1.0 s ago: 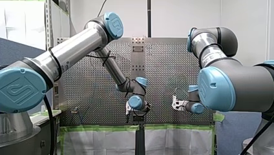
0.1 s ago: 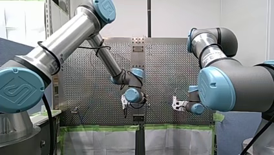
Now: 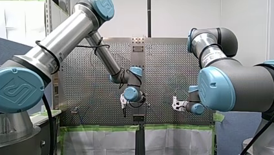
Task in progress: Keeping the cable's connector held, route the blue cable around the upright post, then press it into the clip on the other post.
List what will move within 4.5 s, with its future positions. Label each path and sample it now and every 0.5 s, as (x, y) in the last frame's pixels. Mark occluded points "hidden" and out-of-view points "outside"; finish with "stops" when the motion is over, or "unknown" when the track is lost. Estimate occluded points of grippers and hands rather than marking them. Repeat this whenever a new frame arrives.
robot's left gripper: (144, 98) (140, 91) (136, 87) (131, 83) (127, 80) stops

